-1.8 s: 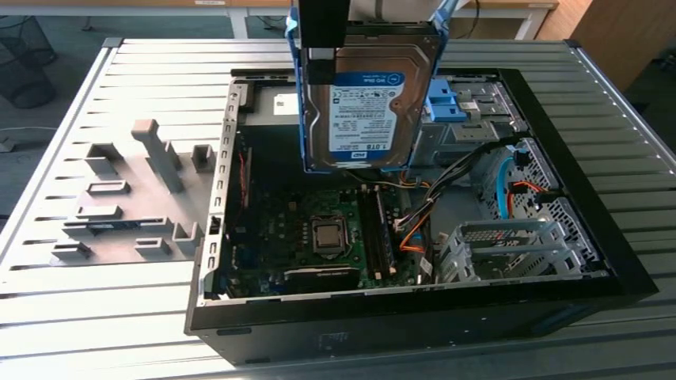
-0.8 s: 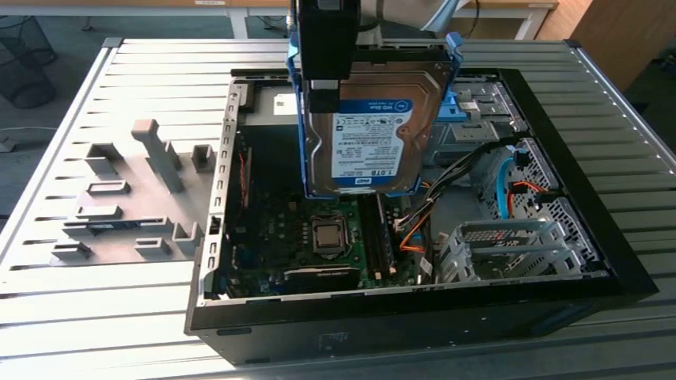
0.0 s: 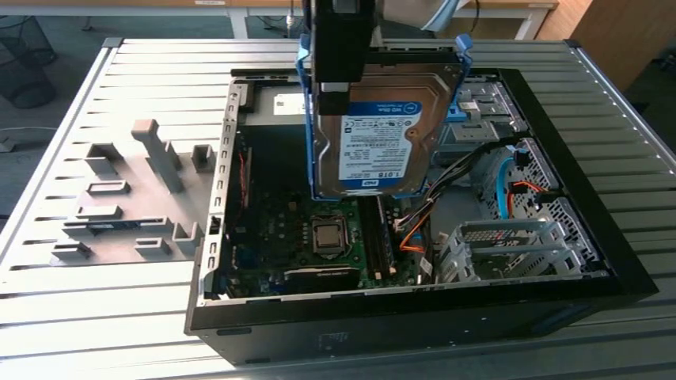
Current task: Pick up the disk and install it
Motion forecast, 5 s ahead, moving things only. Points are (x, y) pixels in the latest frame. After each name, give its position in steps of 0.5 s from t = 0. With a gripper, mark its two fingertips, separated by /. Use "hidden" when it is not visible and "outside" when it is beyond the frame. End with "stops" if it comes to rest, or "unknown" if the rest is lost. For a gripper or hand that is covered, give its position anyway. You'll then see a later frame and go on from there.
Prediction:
hard disk in blue caddy: (379, 126) (404, 126) (425, 125) (444, 125) (444, 125) (444, 125) (444, 125) (446, 128) stops
gripper: (341, 91)/(344, 113) (366, 90)/(370, 112) (393, 90)/(399, 112) (406, 90)/(412, 111) (406, 89)/(413, 111) (406, 89)/(413, 111) (406, 91)/(413, 112) (407, 94)/(414, 116) stops

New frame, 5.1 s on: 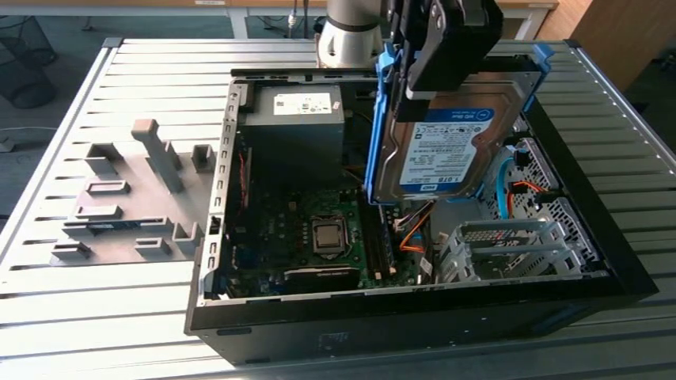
hard disk in blue caddy: (448, 132) (451, 141) (456, 141) (461, 141) (462, 142) (463, 143) (466, 145) (478, 146) (494, 147) (508, 147) (508, 147)
gripper: (408, 96)/(415, 118) (411, 104)/(418, 127) (417, 106)/(424, 129) (421, 104)/(429, 128) (422, 104)/(429, 128) (422, 104)/(430, 128) (423, 108)/(431, 133) (439, 109)/(448, 134) (460, 109)/(470, 133) (470, 110)/(481, 133) (470, 110)/(481, 134)

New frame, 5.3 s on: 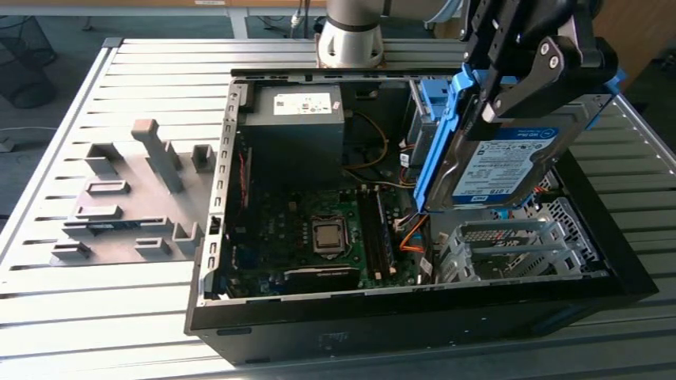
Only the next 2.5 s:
hard disk in blue caddy: (508, 147) (513, 147) (521, 148) (529, 159) (538, 168) (551, 172)
gripper: (470, 110)/(481, 134) (471, 110)/(481, 134) (483, 110)/(494, 134) (491, 118)/(503, 143) (499, 131)/(511, 156) (514, 136)/(526, 161)

